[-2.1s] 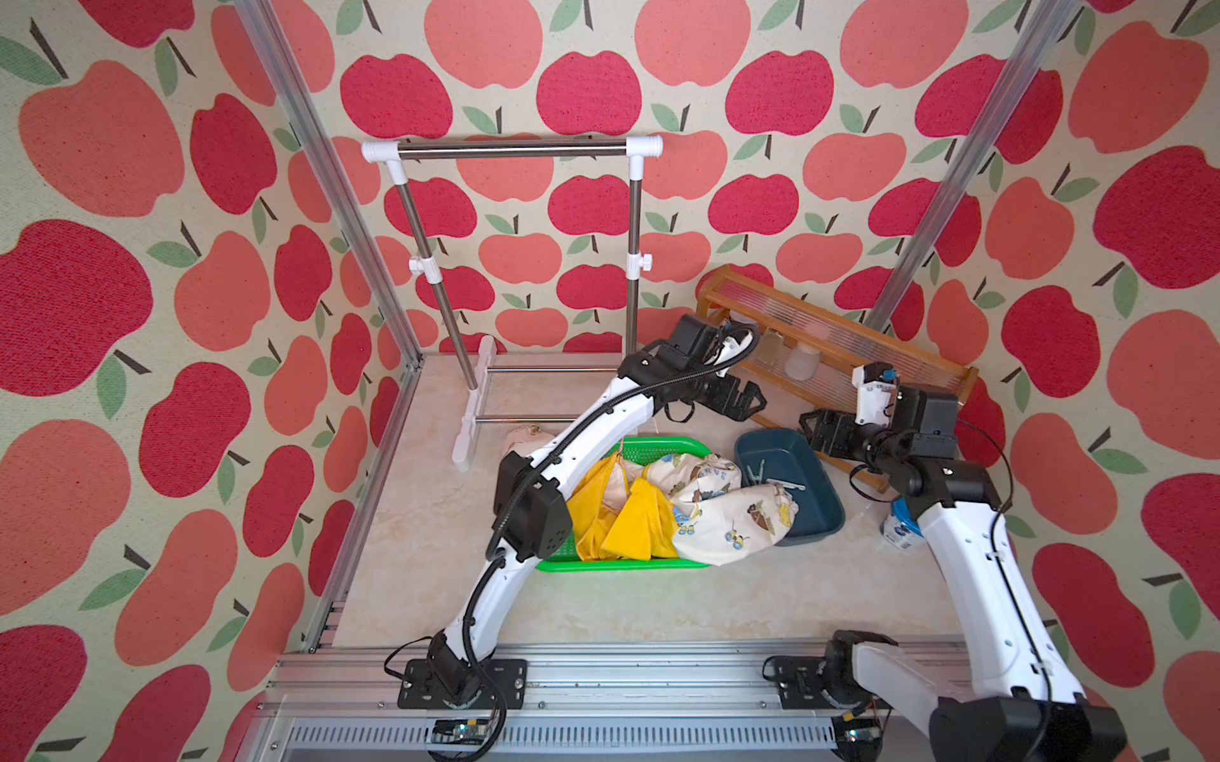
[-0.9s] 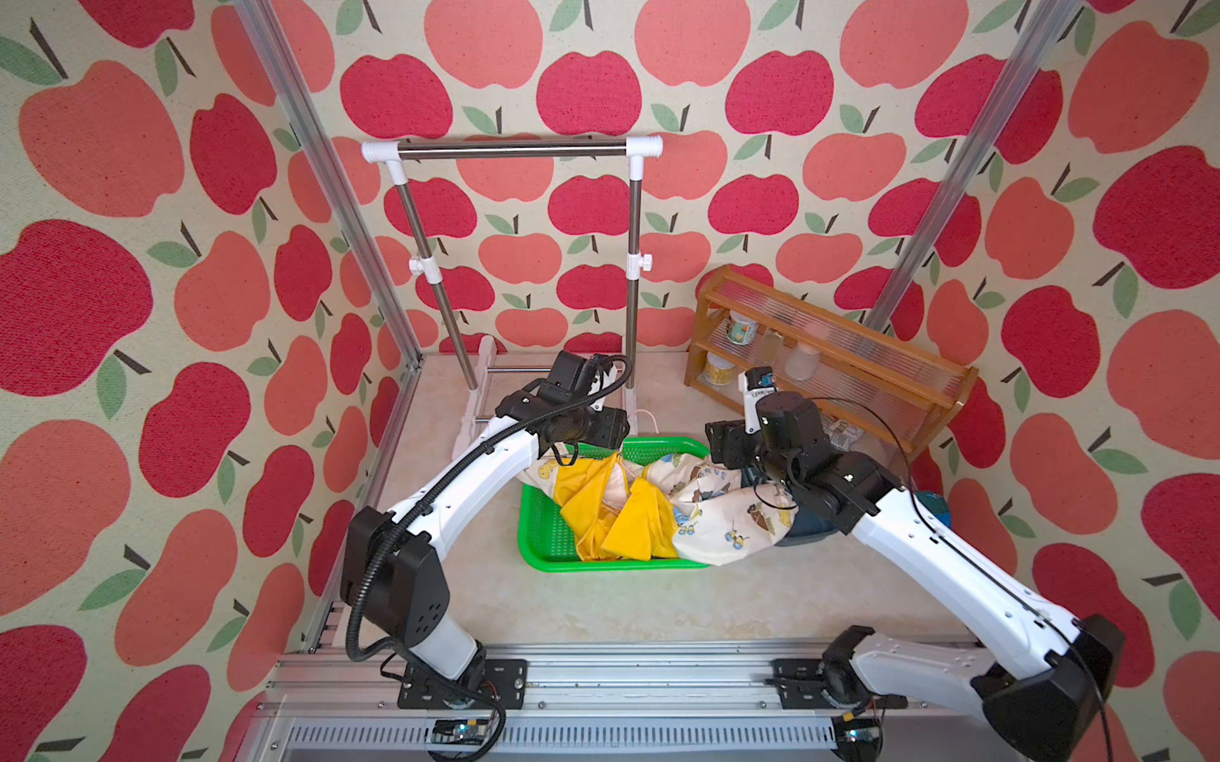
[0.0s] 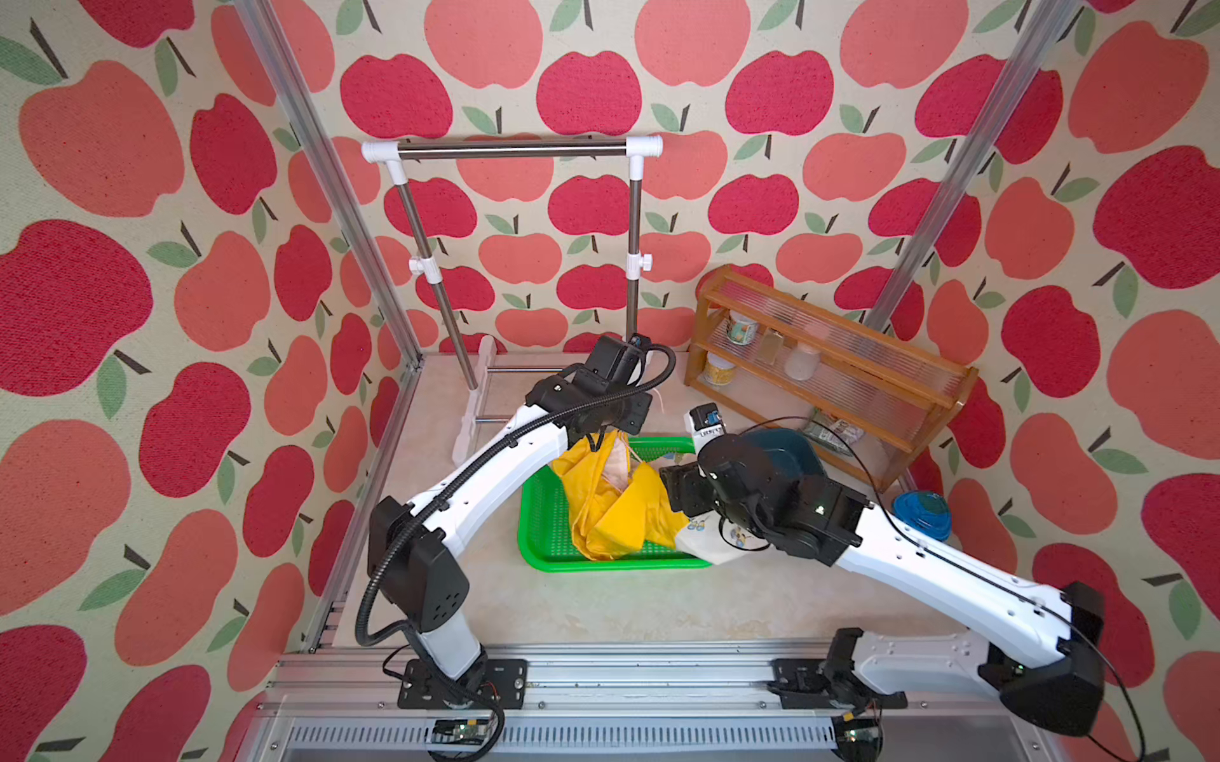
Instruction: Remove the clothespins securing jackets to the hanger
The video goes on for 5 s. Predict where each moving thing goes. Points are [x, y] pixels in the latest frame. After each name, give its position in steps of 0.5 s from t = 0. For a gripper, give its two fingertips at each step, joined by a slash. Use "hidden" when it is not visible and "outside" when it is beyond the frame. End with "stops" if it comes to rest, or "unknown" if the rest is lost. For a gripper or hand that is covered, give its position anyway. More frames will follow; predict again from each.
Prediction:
yellow jacket: [616, 495] [621, 458] [610, 434] [613, 443] [622, 442] [628, 439] [586, 422] [552, 417] [539, 434] [549, 446] [589, 483]
white patterned jacket: [682, 497] [599, 438] [564, 413] [558, 430] [567, 435] [550, 424] [559, 434] [504, 432] [448, 442] [457, 442] [494, 481]
pink wire hanger: [618, 440] [625, 398] [622, 374] [619, 370] [613, 368] [600, 367] [562, 353] [527, 345] [513, 358] [522, 368] [572, 413]
robot's left gripper: [634, 402]/[636, 403] [648, 325]/[650, 326] [649, 309]/[651, 310] [638, 296]/[641, 297] [658, 308]/[661, 310] [595, 294]/[597, 295] [522, 300]/[525, 302] [488, 287]/[491, 289] [488, 276]/[491, 278] [499, 282]/[503, 284] [570, 346]/[572, 348]
robot's right gripper: [661, 472]/[700, 460] [672, 441]/[713, 433] [637, 425]/[682, 420] [629, 392]/[673, 387] [670, 379]/[678, 378] [689, 362]/[690, 362] [651, 352]/[652, 351] [599, 350]/[600, 350] [574, 361]/[575, 360] [605, 390]/[607, 389] [658, 440]/[659, 440]

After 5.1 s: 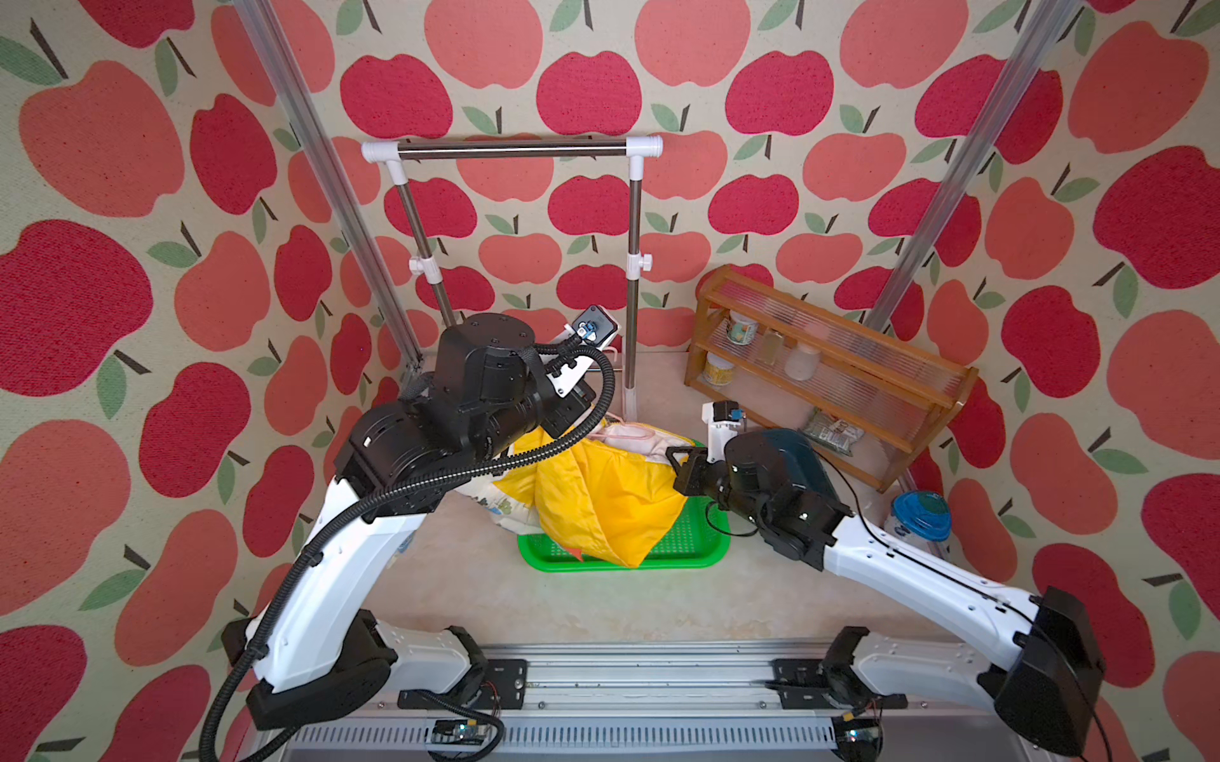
yellow jacket: [597, 491] [633, 507] [639, 494] [641, 495] [642, 488] [645, 479] [649, 480] [652, 486] [652, 482] [651, 476] [639, 453]
white patterned jacket: [503, 490] [522, 507] [532, 494] [541, 490] [565, 488] [580, 488] [588, 488] [597, 488] stops
pink wire hanger: [581, 423] [621, 434] [630, 422] [641, 430] [654, 435] [661, 433] [676, 431] [696, 431] [694, 429] [695, 427] [706, 425]
robot's left gripper: [583, 357]/[585, 359] [639, 390]/[641, 392] [649, 370]/[651, 372] [672, 385]/[674, 386] [676, 376]/[683, 383] [608, 350]/[653, 382] [621, 397]/[666, 419] [636, 391]/[671, 406] [631, 395]/[657, 405] [639, 400]/[667, 412] [624, 387]/[625, 387]
robot's right gripper: [669, 450]/[670, 450] [698, 485]/[714, 490] [716, 459]/[747, 454] [685, 460]/[718, 443] [684, 454]/[685, 453] [688, 452]/[689, 451] [700, 451]/[702, 450] [714, 451]/[715, 450] stops

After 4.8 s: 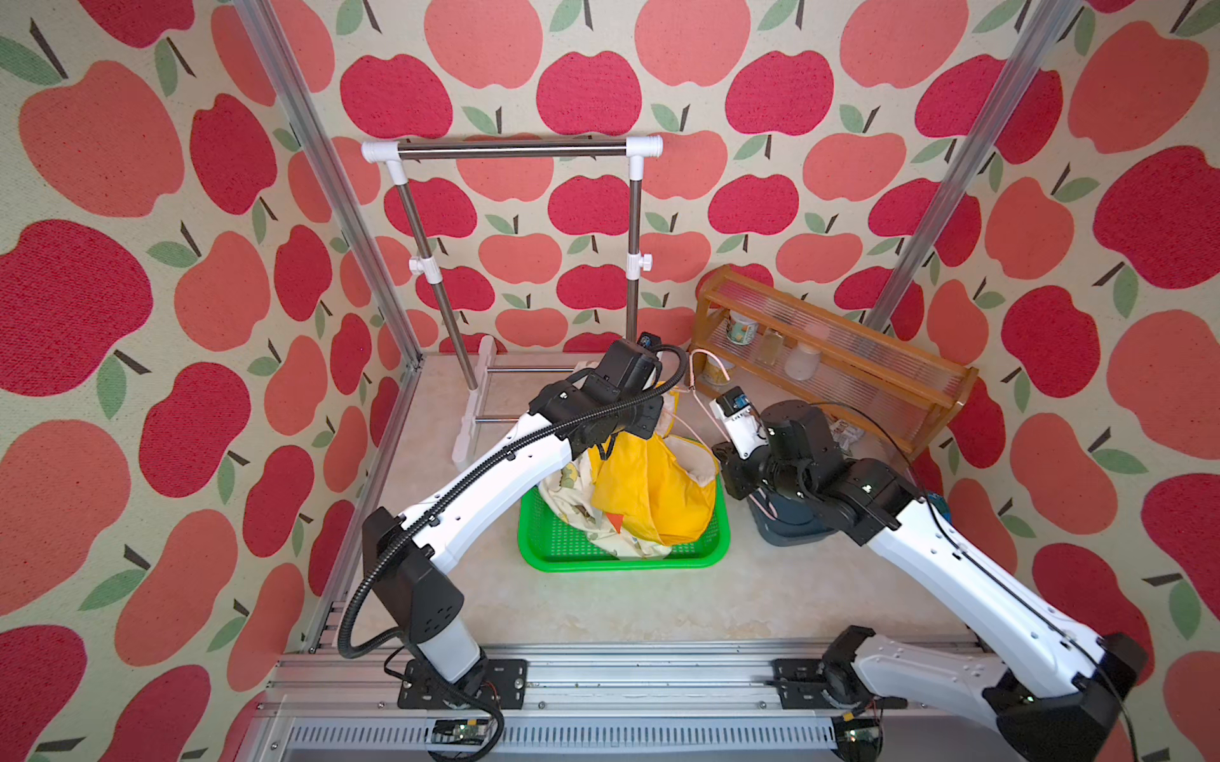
yellow jacket: [650, 472] [626, 434] [643, 462] [676, 512] [620, 511] [612, 530] [610, 522] [604, 523] [602, 521] [597, 518] [598, 511]
white patterned jacket: [595, 488] [601, 476] [623, 481] [657, 493] [652, 495] [665, 520] [663, 511] stops
pink wire hanger: [696, 427] [731, 415] [765, 389] [776, 374] [774, 375] [771, 377] [766, 377] [757, 376] [747, 370] [740, 357] [733, 346]
robot's left gripper: [642, 401]/[645, 403] [578, 360]/[580, 360] [674, 385]/[675, 386] [661, 438]/[663, 439] [565, 422]/[567, 422] [616, 506]/[618, 507] [614, 500]/[615, 501] [606, 440]/[641, 443] [627, 513]/[656, 522] [625, 531]/[641, 535] [615, 452]/[659, 466]
robot's right gripper: [714, 449]/[715, 449] [748, 457]/[749, 456] [786, 418]/[787, 418] [791, 404]/[793, 404] [777, 409]/[778, 408] [775, 412]/[777, 412] [772, 414]/[773, 413] [766, 412]/[767, 412] [754, 410]/[755, 409] [754, 395]/[755, 395] [750, 384]/[751, 383]

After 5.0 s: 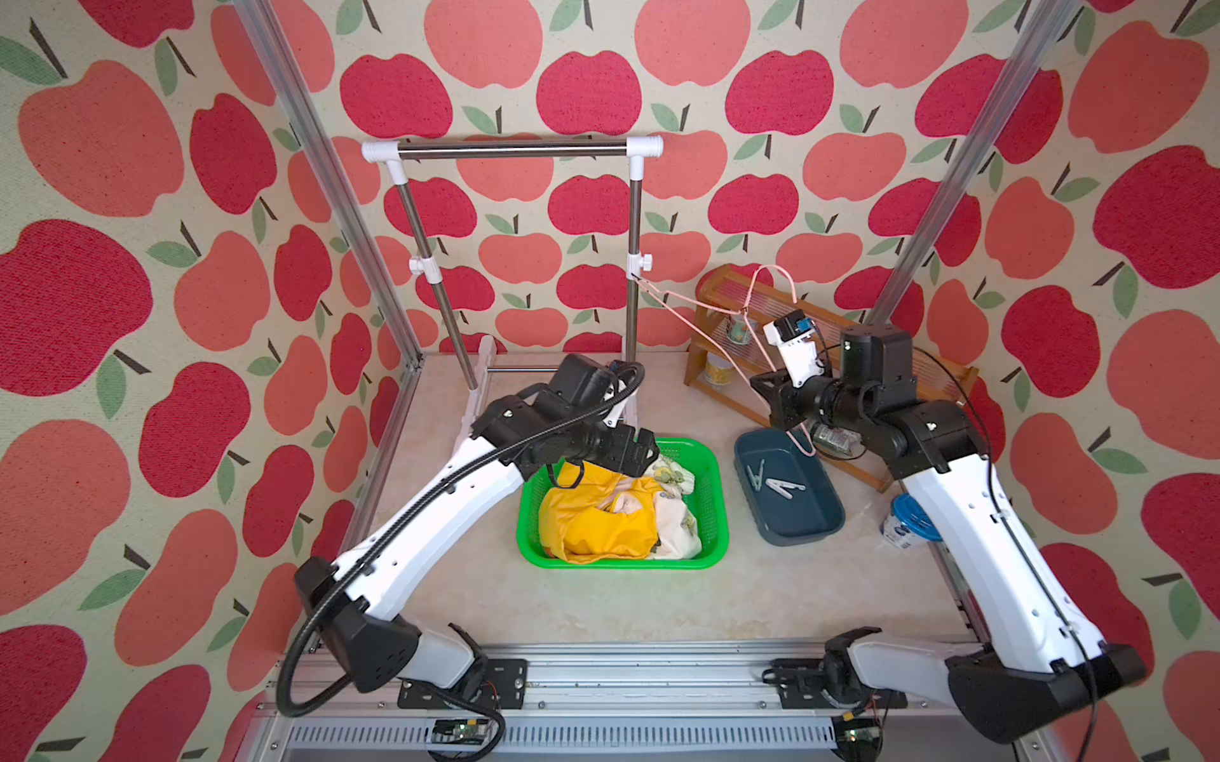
pink wire hanger: [732, 345] [728, 360] [711, 385] [700, 393] [694, 395] [678, 392] [628, 372] [564, 341] [502, 303] [460, 246] [435, 210]
robot's left gripper: [611, 440]/[656, 455] [551, 365]/[590, 371] [557, 339]/[591, 346] [577, 332]/[602, 335] [589, 336]/[601, 338] [595, 337]/[597, 337] [574, 332]/[576, 332] [509, 306]/[511, 307] [494, 274]/[497, 275] [454, 257]/[457, 258] [415, 241]/[419, 243]
robot's right gripper: [752, 382]/[753, 382] [738, 411]/[739, 411] [726, 432]/[726, 432] [720, 437]/[720, 437] [715, 434]/[715, 434] [711, 433]/[709, 436] [709, 430]/[713, 438] [733, 423]/[750, 434] [735, 427]/[755, 438] [734, 426]/[754, 437] [724, 429]/[744, 440]

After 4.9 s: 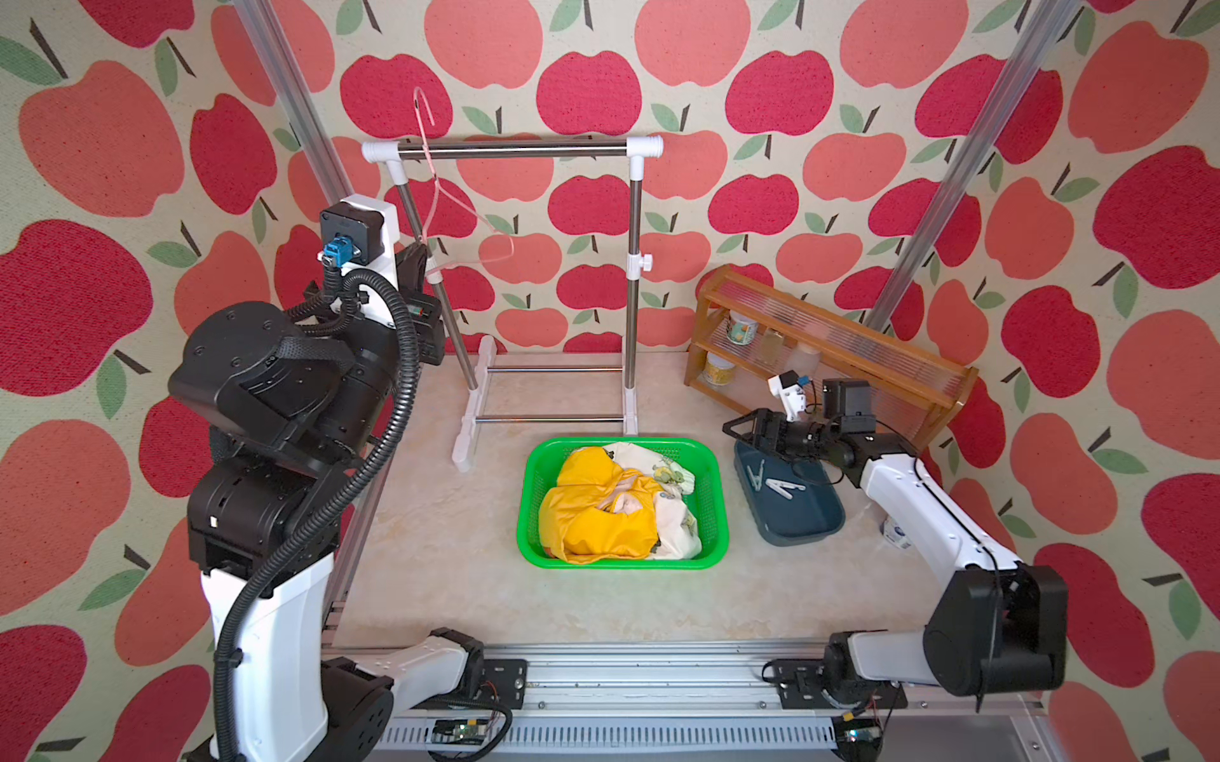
pink wire hanger: [437, 208] [423, 229] [403, 210] [410, 215] [427, 242] [433, 229] [439, 229] [439, 229] [441, 234] [445, 239] [450, 240]
robot's left gripper: [421, 248]/[425, 249] [432, 220]/[435, 221] [421, 228]/[424, 229] [430, 253]/[432, 253] [435, 289]/[437, 290] [393, 342]/[462, 345] [395, 459]/[450, 438] [405, 487]/[455, 465] [417, 489]/[462, 468] [438, 464]/[484, 453] [450, 466]/[495, 460]
robot's right gripper: [724, 428]/[744, 439] [728, 442]/[749, 454] [733, 445]/[756, 456] [732, 447]/[755, 459] [730, 452]/[753, 464] [729, 444]/[753, 456] [741, 439]/[775, 449] [758, 441]/[798, 453] [785, 447]/[833, 461] [812, 456]/[865, 474] [815, 460]/[870, 479]

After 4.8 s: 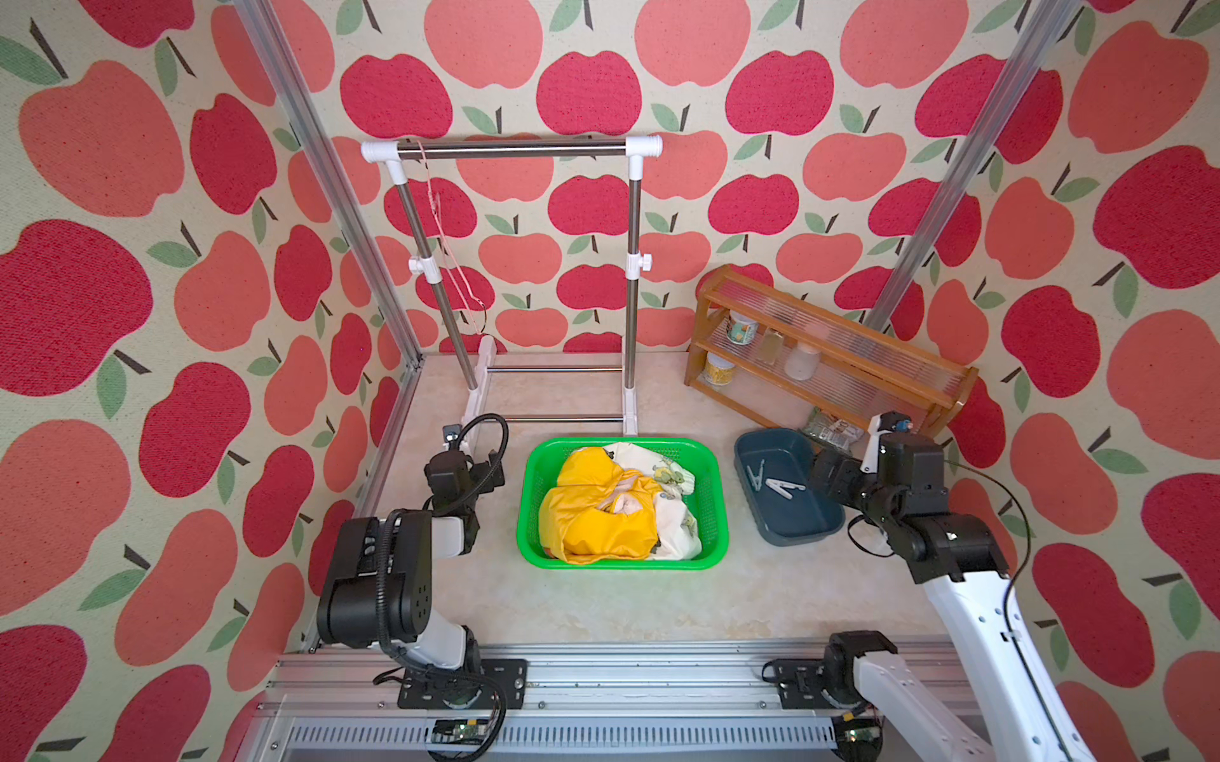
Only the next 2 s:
robot's right gripper: [813, 459]/[867, 478] [812, 459]/[868, 471] [795, 468]/[844, 474] [786, 456]/[834, 458] [781, 455]/[829, 456]

